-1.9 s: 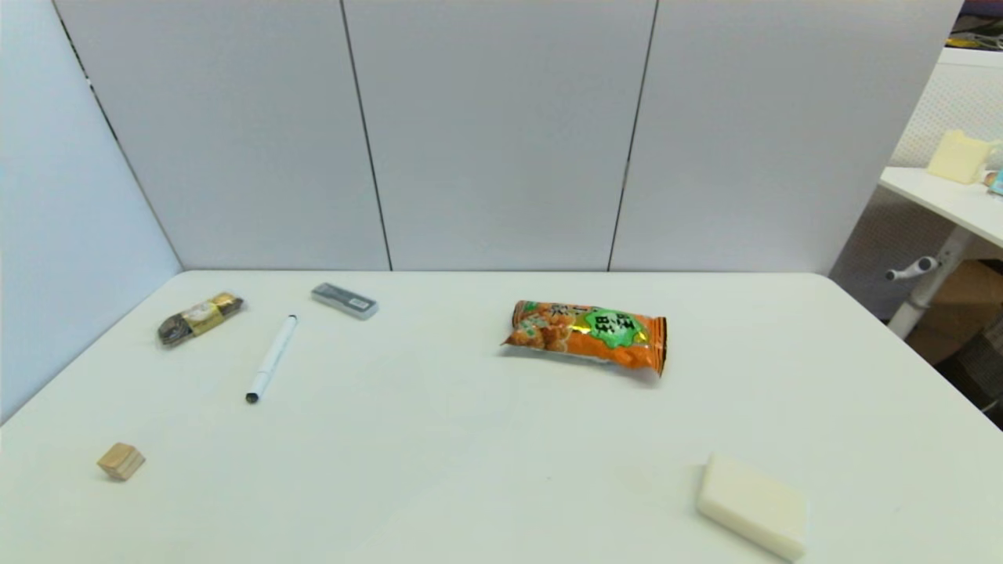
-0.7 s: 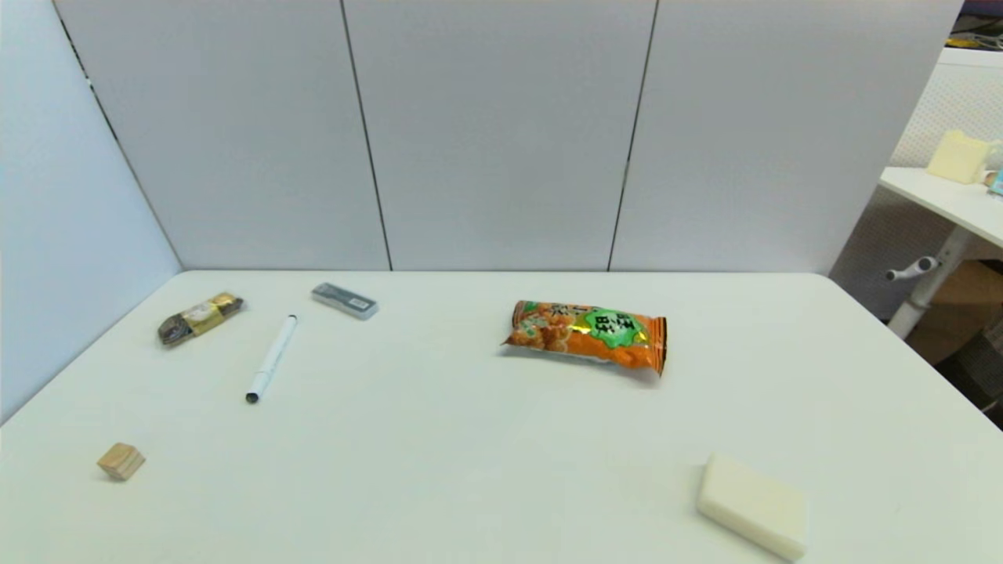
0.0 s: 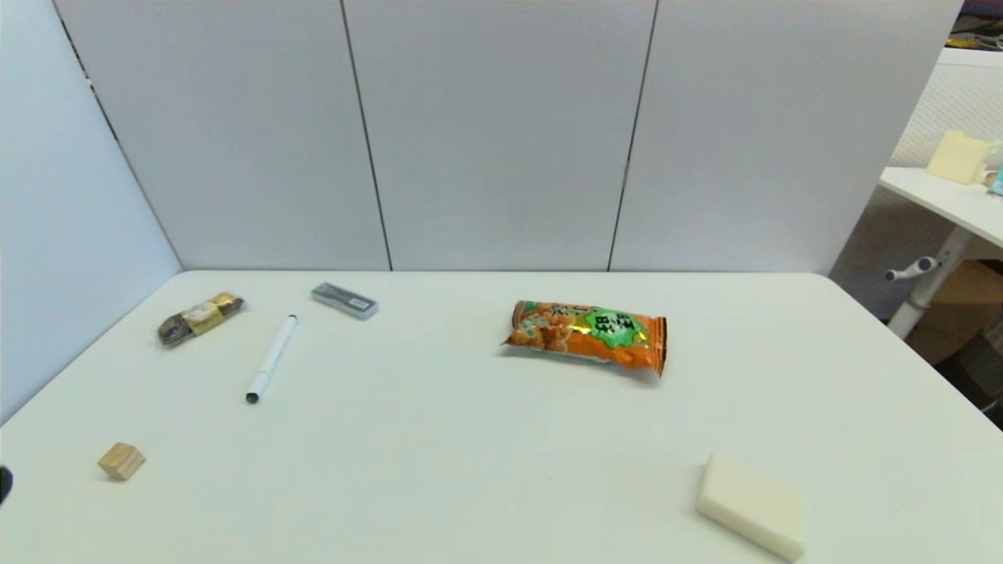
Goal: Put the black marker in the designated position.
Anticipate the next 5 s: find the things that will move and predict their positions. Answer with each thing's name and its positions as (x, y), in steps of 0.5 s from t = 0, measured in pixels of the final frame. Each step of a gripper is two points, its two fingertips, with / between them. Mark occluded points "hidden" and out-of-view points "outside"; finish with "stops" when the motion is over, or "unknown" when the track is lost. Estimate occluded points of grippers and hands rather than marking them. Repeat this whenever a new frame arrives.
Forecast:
white marker with black ends: (271, 359) (271, 359) (271, 359) (271, 359) (271, 359) (271, 359) (271, 359) (271, 359) (270, 355) (236, 331) (139, 309)
robot's left gripper: outside/(8, 480) (34, 168)/(159, 181) (232, 249)/(310, 257) (202, 310)/(279, 315) (221, 326)/(293, 329) (227, 338)/(297, 340) (231, 347)/(300, 348) (241, 351)/(292, 351) (274, 346)/(281, 346) (269, 331)/(276, 331) (129, 294)/(137, 296)

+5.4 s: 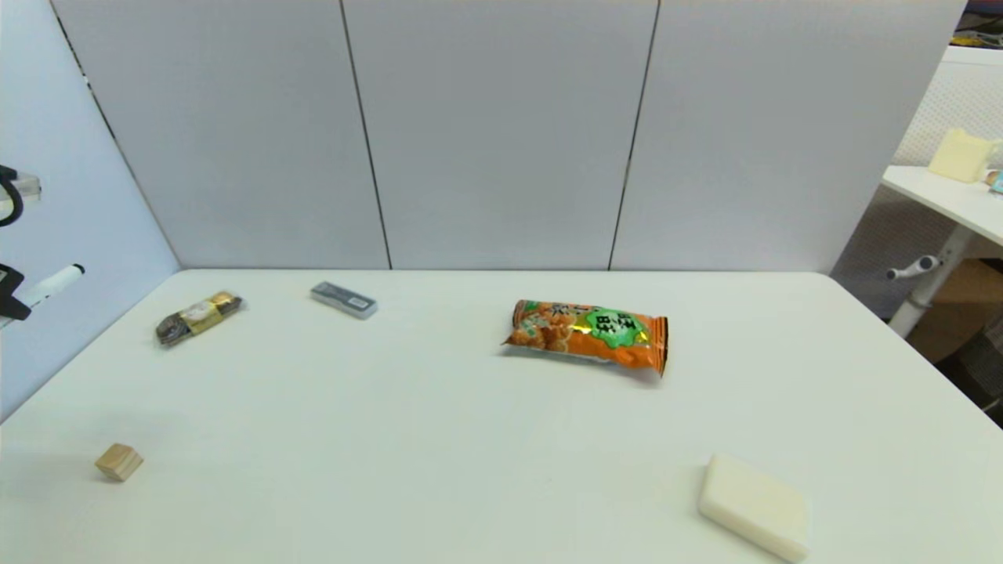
white marker with black ends: (33, 301) (38, 387) (44, 433) (44, 464) (42, 468) stops
robot's left gripper: (18, 305)/(27, 308) (30, 384)/(39, 388) (45, 429)/(54, 432) (50, 452)/(59, 454) (62, 445)/(71, 447) (59, 447)/(88, 453) (27, 354)/(94, 373) outside outside/(34, 373) outside outside

